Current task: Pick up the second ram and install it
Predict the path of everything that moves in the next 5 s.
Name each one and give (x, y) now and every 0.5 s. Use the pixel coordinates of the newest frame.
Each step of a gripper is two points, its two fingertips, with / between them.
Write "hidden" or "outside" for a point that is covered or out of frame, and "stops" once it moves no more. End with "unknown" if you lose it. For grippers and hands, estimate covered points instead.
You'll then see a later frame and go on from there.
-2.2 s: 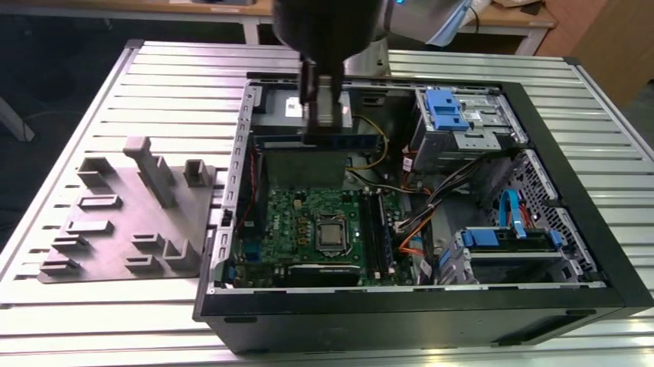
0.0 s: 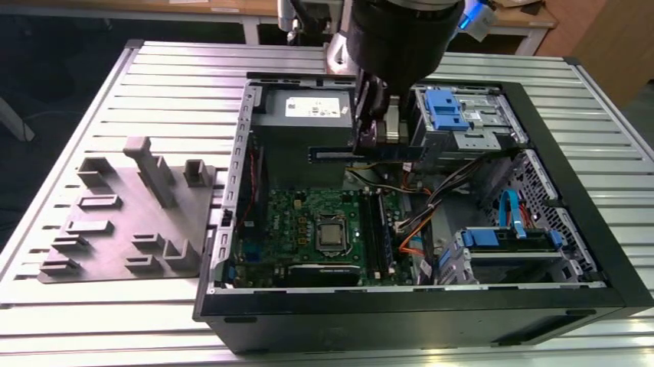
RAM stick: (365, 154) (367, 156) (366, 156) (365, 159) (365, 163) (364, 168) (363, 172) stops
gripper: (362, 158)/(362, 158) (363, 159)/(363, 159) (362, 158)/(362, 158) (361, 162)/(361, 162) (361, 167)/(361, 167) (360, 171)/(360, 171) (360, 176)/(360, 176) stops

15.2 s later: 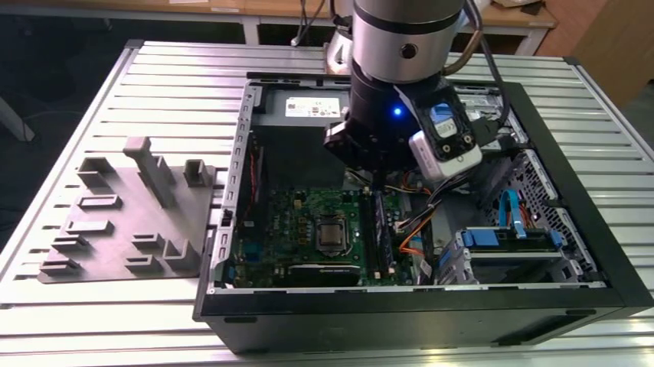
RAM stick: (378, 192) (380, 196) (382, 201) (383, 205) (383, 209) (382, 212) (383, 215) (384, 218) (384, 220) stops
gripper: (381, 190)/(381, 190) (383, 194)/(383, 194) (385, 197)/(385, 197) (385, 200)/(385, 200) (384, 203)/(384, 203) (385, 206)/(385, 206) (384, 209)/(384, 209) (386, 211)/(386, 211) stops

